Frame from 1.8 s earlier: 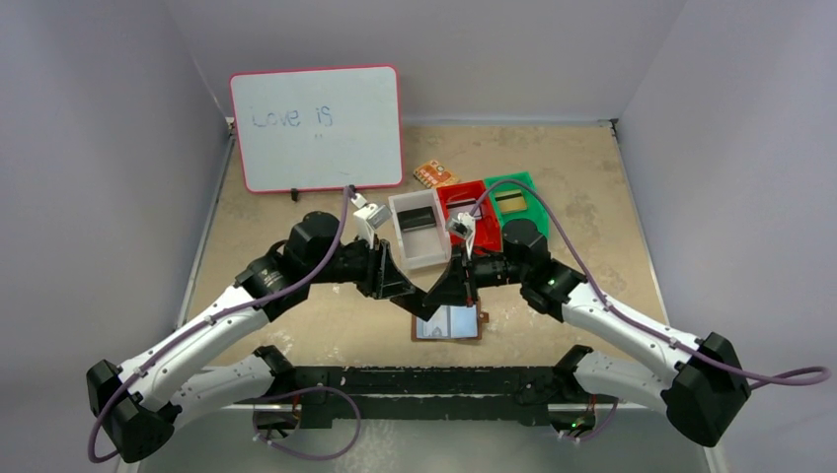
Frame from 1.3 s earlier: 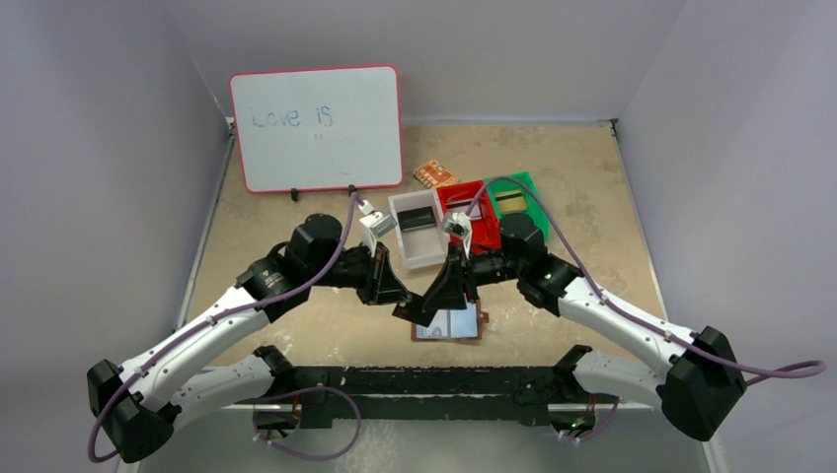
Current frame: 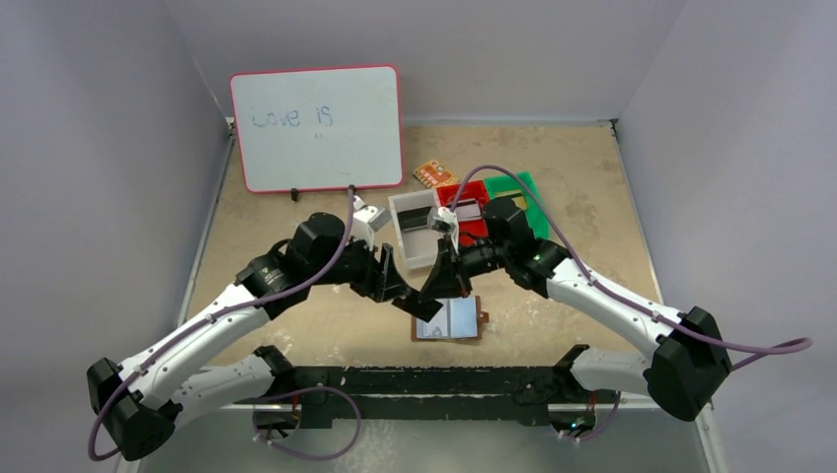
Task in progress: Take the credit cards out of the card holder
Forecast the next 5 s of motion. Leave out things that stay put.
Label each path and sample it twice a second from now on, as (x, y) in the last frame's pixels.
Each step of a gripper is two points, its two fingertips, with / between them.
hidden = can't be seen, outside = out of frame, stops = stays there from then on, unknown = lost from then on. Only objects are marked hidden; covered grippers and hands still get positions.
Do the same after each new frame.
black credit card: (417, 304) hidden hidden hidden hidden hidden hidden hidden (417, 218) stops
robot's left gripper: (396, 281)/(410, 289) (297, 237)/(327, 229) (289, 249)/(323, 240) (285, 246)/(320, 236) (273, 246)/(307, 233) (268, 247)/(303, 233) (269, 247)/(303, 234) (271, 247)/(305, 235) (274, 248)/(308, 236) (286, 251)/(320, 241) (308, 268)/(338, 254)
robot's right gripper: (419, 296)/(419, 296) (434, 232)/(434, 232) (426, 214)/(426, 214) (418, 207)/(418, 207) (416, 207)/(416, 207) (417, 209)/(417, 209) (418, 215)/(418, 209) (413, 220)/(413, 207) (415, 198)/(440, 172) (421, 307)/(450, 304) (422, 317)/(449, 317)

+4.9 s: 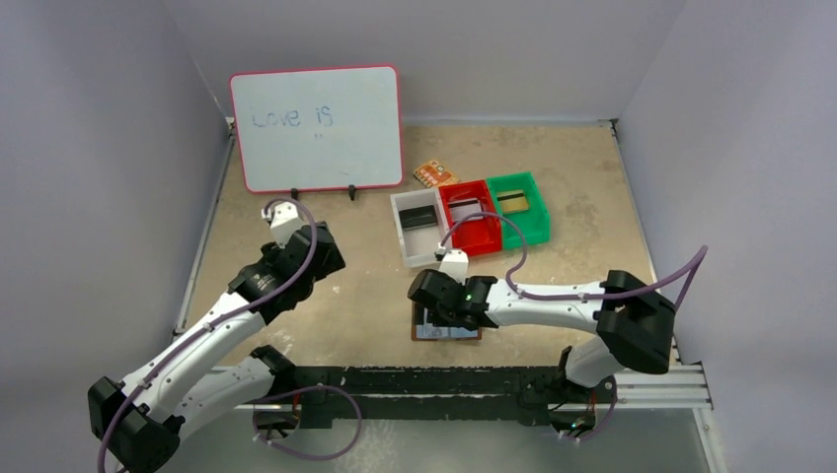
brown card holder with clear sleeves: (447, 319) (446, 318) (440, 317) (434, 315) (436, 312) (441, 312) (444, 312) (435, 312) (429, 311) (429, 310) (438, 311)
robot's left gripper: (303, 265)/(334, 251) (321, 273)/(351, 261) (330, 275)/(359, 264) (334, 276)/(362, 265) (347, 276)/(372, 266) (369, 282)/(391, 274) (376, 287)/(398, 280) (369, 286)/(391, 279) (372, 287)/(395, 280) (396, 294)/(417, 288) (392, 298)/(413, 292)
robot's right gripper: (419, 315)/(448, 315) (420, 317)/(444, 317) (426, 317)/(445, 318) (431, 314)/(434, 314) (438, 311)/(438, 311) (444, 314)/(444, 314) (434, 293)/(445, 295) (425, 299)/(433, 299) (425, 298)/(425, 298) (425, 298)/(425, 298) (433, 295)/(440, 296)

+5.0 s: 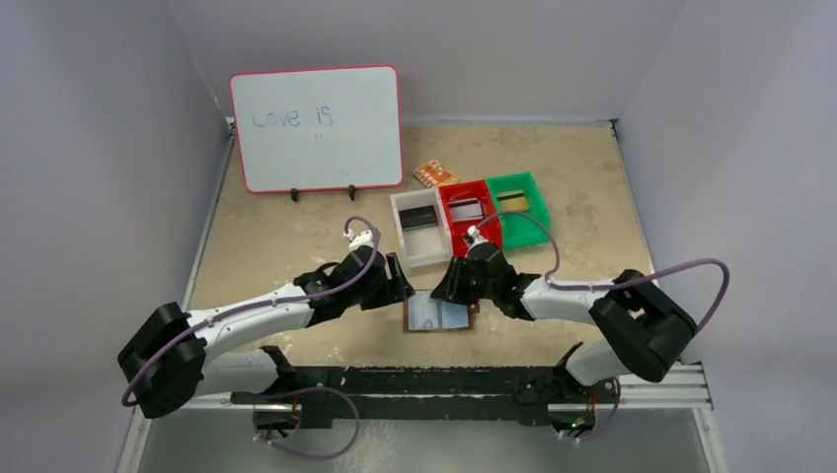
robot's left gripper: (392, 297)/(413, 291) (398, 305)/(418, 300) (405, 305)/(425, 300) (392, 297)/(412, 292) (346, 277)/(368, 266) (345, 282)/(368, 271) (358, 283)/(380, 273) (383, 283)/(403, 275) (391, 287)/(411, 279) stops
robot's right gripper: (432, 295)/(438, 296) (433, 307)/(436, 307) (435, 312)/(435, 312) (437, 301)/(442, 302) (412, 308)/(436, 300) stops

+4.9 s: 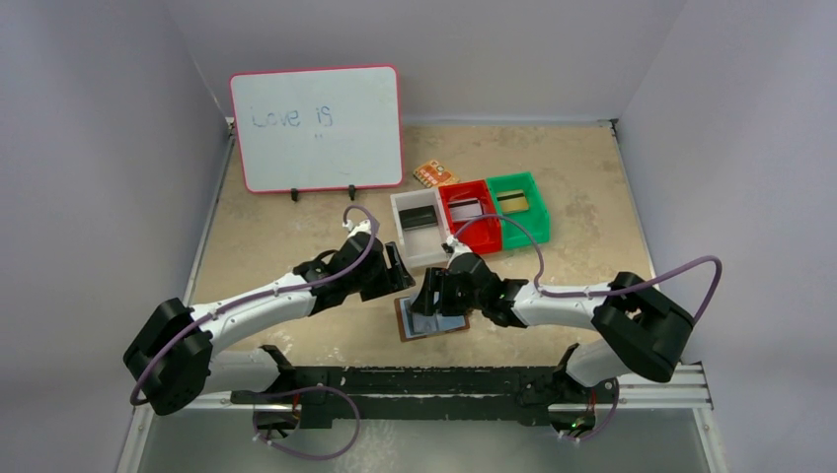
robot's left gripper: (393, 289)/(413, 282) (394, 291)/(414, 284) (398, 293)/(417, 286) (361, 282)/(381, 270) (354, 285)/(375, 273) (370, 286)/(390, 276) (353, 282)/(372, 269) (353, 283)/(373, 270) (389, 287)/(407, 276) (406, 295)/(422, 282) (426, 290)/(437, 277)

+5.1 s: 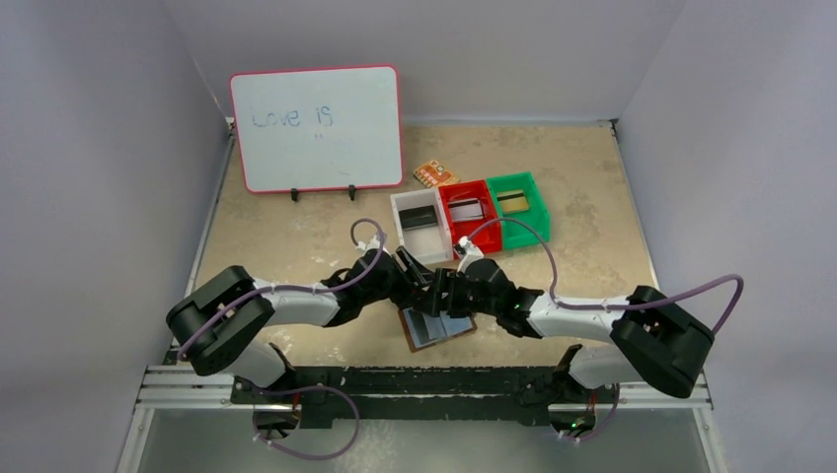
brown card holder with clear sleeves: (437, 320) (443, 327) (443, 328) (443, 328) (443, 328) (444, 328) (445, 328) (445, 328) (447, 328) (452, 328) (456, 332)
robot's left gripper: (429, 292)/(440, 279) (441, 298)/(452, 284) (452, 297)/(463, 283) (445, 285)/(459, 273) (438, 301)/(454, 292) (438, 320)/(457, 313) (446, 320)/(461, 315) (448, 319)/(453, 318) (448, 319)/(448, 319) (453, 319)/(455, 318) (458, 326)/(460, 325)
robot's right gripper: (415, 307)/(435, 306) (425, 305)/(448, 303) (449, 307)/(467, 305) (458, 304)/(469, 304) (452, 315)/(463, 315) (456, 318)/(465, 319) (461, 318)/(467, 319) (467, 318)/(469, 319) (468, 319)/(469, 320) (470, 317)/(472, 317) (467, 310)/(473, 312)

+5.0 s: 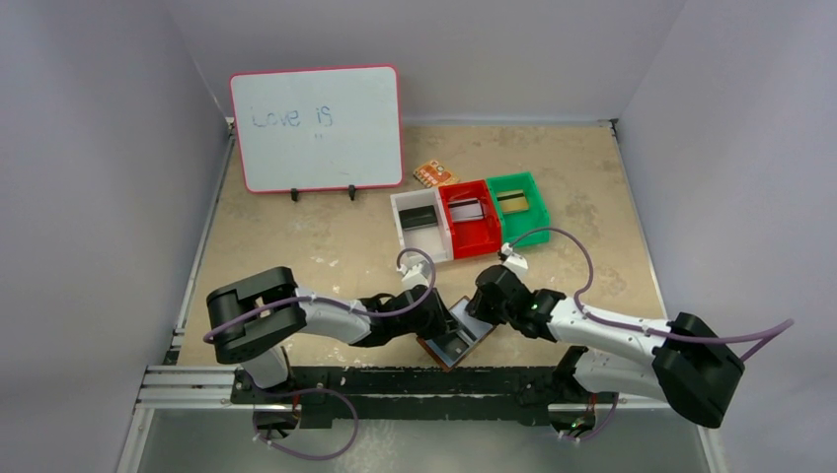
silver card with black stripe: (460, 329) (459, 330) (457, 329) (453, 330) (450, 332) (449, 333) (449, 334) (449, 335) (449, 335) (440, 332) (429, 305)
robot's left gripper: (459, 326)/(460, 325) (456, 324)/(458, 323) (451, 313)/(454, 313) (449, 308)/(453, 307) (446, 311)/(453, 310) (436, 319)/(444, 315) (445, 326)/(452, 321) (440, 327)/(447, 322) (447, 328)/(447, 328) (437, 325)/(437, 325) (423, 303)/(423, 303)
robot's right gripper: (466, 310)/(473, 312) (465, 312)/(476, 315) (465, 316)/(479, 319) (461, 320)/(470, 322) (458, 321)/(466, 324) (457, 321)/(465, 324) (457, 321)/(465, 324) (457, 321)/(465, 324) (457, 322)/(465, 325) (461, 322)/(470, 326) (455, 297)/(474, 300)

